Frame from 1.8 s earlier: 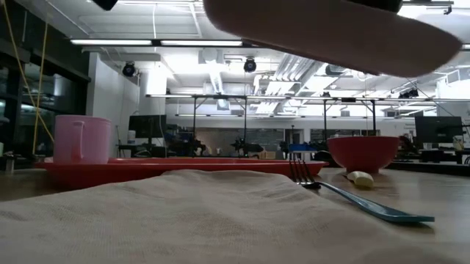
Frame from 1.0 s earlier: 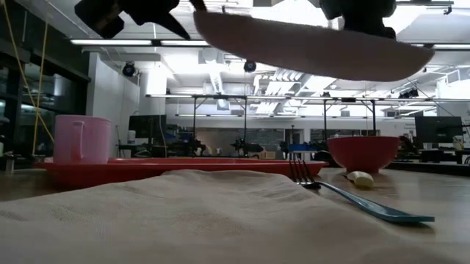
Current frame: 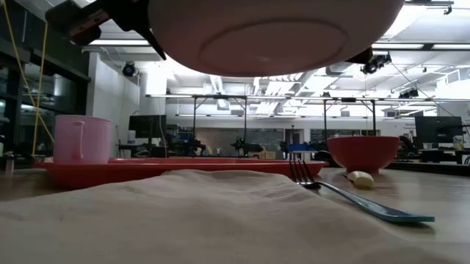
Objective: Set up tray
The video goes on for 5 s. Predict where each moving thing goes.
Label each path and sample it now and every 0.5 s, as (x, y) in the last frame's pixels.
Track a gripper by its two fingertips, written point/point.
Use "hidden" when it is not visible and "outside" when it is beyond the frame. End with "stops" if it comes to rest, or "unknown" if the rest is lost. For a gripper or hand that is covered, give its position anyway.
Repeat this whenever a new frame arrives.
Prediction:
pink plate: (276, 19) (270, 22) (264, 25) (257, 32) (256, 42) (251, 60) (224, 84) (204, 101) (199, 115) (199, 132) (197, 142)
robot's left gripper: (175, 64)/(177, 63) (170, 67)/(171, 67) (169, 68)/(169, 68) (159, 74)/(160, 74) (174, 68)/(175, 68) (193, 70)/(194, 70) (164, 85)/(164, 85) (146, 90)/(147, 90) (150, 104)/(150, 104) (146, 117)/(146, 117) (141, 125)/(141, 125)
robot's right gripper: (315, 61)/(315, 61) (304, 43)/(305, 46) (312, 48)/(315, 60) (317, 50)/(320, 62) (327, 29)/(328, 41) (350, 14)/(349, 26) outside/(361, 12) outside/(363, 13) (362, 3)/(361, 15) stops

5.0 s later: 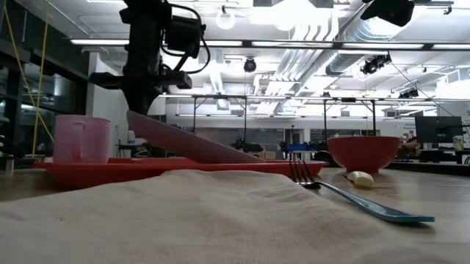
pink plate: (197, 142) (197, 143) (196, 144) (196, 146) (195, 147) (195, 150) (194, 153) (194, 154) (193, 155) stops
robot's left gripper: (141, 125)/(141, 125) (142, 132)/(142, 132) (140, 132)/(142, 132) (140, 132)/(141, 132) (140, 136)/(141, 136) (138, 142)/(140, 142) (138, 143)/(140, 144) (138, 148)/(139, 148) (133, 148)/(142, 149) (134, 147)/(144, 149) (156, 114)/(166, 114)

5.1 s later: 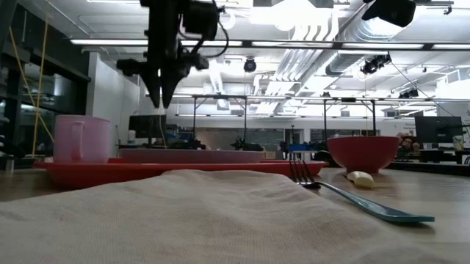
robot's left gripper: (157, 107)/(166, 107) (166, 64)/(176, 62) (168, 24)/(178, 19) outside outside outside (144, 5)/outside (112, 18)/(111, 3) (100, 24)/(97, 11) (90, 27)/(85, 13) (82, 25)/(76, 11)
robot's right gripper: (363, 3)/(362, 16) (367, 16)/(366, 26) (369, 37)/(370, 42) (368, 65)/(370, 69) (369, 80)/(371, 83) (369, 80)/(371, 83) (369, 84)/(371, 87) (366, 107)/(367, 107) (358, 113)/(360, 115) (354, 125)/(355, 127) (349, 119)/(352, 122)

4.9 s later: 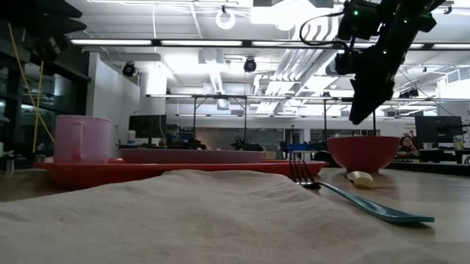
red bowl: (363, 154) (363, 154) (363, 154) (363, 154) (380, 154) (380, 153) (365, 135) (328, 107) (277, 102) (246, 91) (233, 82)
robot's left gripper: (83, 26)/(77, 13) (78, 38)/(69, 24) (73, 44)/(62, 30) (69, 52)/(56, 37) (61, 49)/(47, 33) (61, 48)/(46, 33) (61, 52)/(45, 38) (70, 56)/(56, 45) (70, 59)/(56, 48) (70, 61)/(56, 51) (69, 63)/(55, 53)
robot's right gripper: (349, 122)/(353, 124) (356, 124)/(360, 126) (361, 143)/(365, 144) (364, 147)/(367, 146) (366, 147)/(366, 147) (366, 147)/(366, 147) (348, 122)/(348, 122) (315, 90)/(315, 90) (262, 88)/(262, 88) (232, 72)/(232, 72) (222, 60)/(222, 60)

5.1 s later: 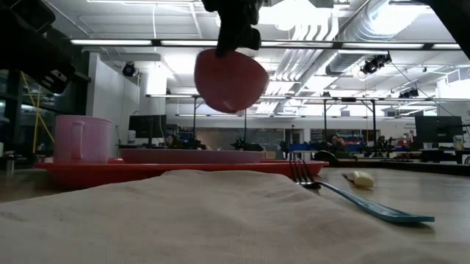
red bowl: (231, 80) (221, 75) (213, 83) (206, 100) (201, 109) (201, 125) (201, 133) (197, 133) (196, 133) (192, 137) (191, 139)
robot's left gripper: (69, 63)/(55, 53) (75, 48)/(61, 38) (85, 54)/(74, 45) (85, 56)/(74, 48) (84, 58)/(74, 50) (84, 60)/(74, 52) (84, 64)/(73, 56) stops
robot's right gripper: (217, 57)/(217, 57) (207, 47)/(207, 47) (197, 56)/(197, 56) (193, 73)/(193, 73) (188, 84)/(188, 84) (189, 105)/(189, 105) (190, 119)/(190, 119) (186, 117)/(186, 117) stops

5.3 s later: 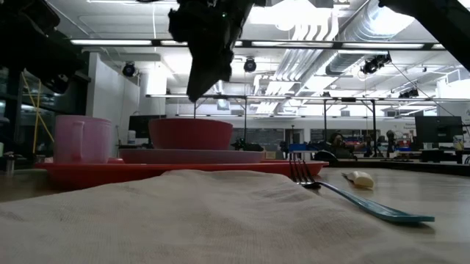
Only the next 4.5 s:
robot's left gripper: (83, 66)/(74, 58) (83, 66)/(74, 56) (58, 56)/(44, 40) (34, 50)/(16, 30) (17, 45)/outside (2, 40)/outside outside outside outside outside
robot's right gripper: (189, 94)/(191, 97) (203, 56)/(205, 59) (232, 52)/(234, 56) (245, 35)/(247, 41) (255, 11)/(256, 24) (267, 39)/(265, 65) (291, 125)/(285, 145) (246, 139)/(250, 148) (251, 157)/(253, 166) (261, 189)/(264, 195)

